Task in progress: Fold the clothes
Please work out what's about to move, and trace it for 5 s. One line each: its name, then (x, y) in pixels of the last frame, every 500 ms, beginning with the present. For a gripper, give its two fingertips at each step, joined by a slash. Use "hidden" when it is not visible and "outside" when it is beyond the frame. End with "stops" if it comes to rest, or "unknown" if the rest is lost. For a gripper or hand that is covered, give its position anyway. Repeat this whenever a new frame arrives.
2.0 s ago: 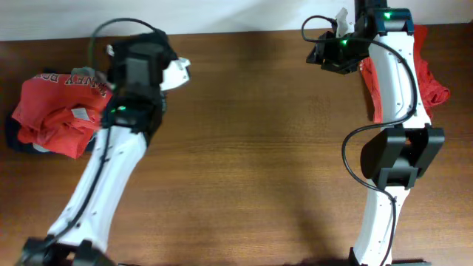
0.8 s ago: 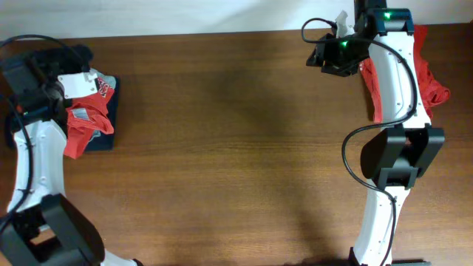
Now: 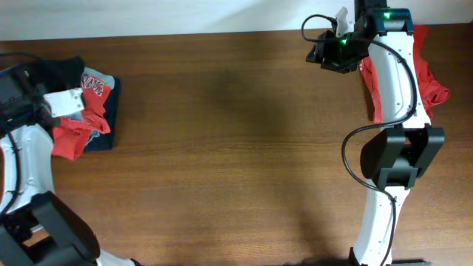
robot's left gripper: (33, 92)/(45, 118) (24, 90)/(47, 124) (12, 50)/(59, 84) (126, 40)/(164, 67) (165, 65)/(202, 73) (169, 76)/(204, 79) stops
robot's right gripper: (307, 58)/(321, 64) (302, 56)/(316, 62) (297, 60)/(312, 65) (341, 50)/(377, 54) (355, 74)/(402, 76) (354, 74)/(402, 76) (368, 103)/(426, 100) (376, 97)/(429, 99) (346, 144)/(387, 145) (334, 158)/(372, 158) (332, 160)/(369, 159)

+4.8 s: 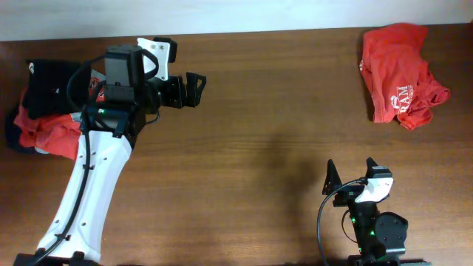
robot's left gripper: (169, 76)/(204, 79) (169, 76)/(204, 79) (165, 80)/(200, 83) (134, 73)/(178, 89) (117, 137)/(163, 145) (124, 163)/(166, 168) (122, 169)/(163, 170) stops

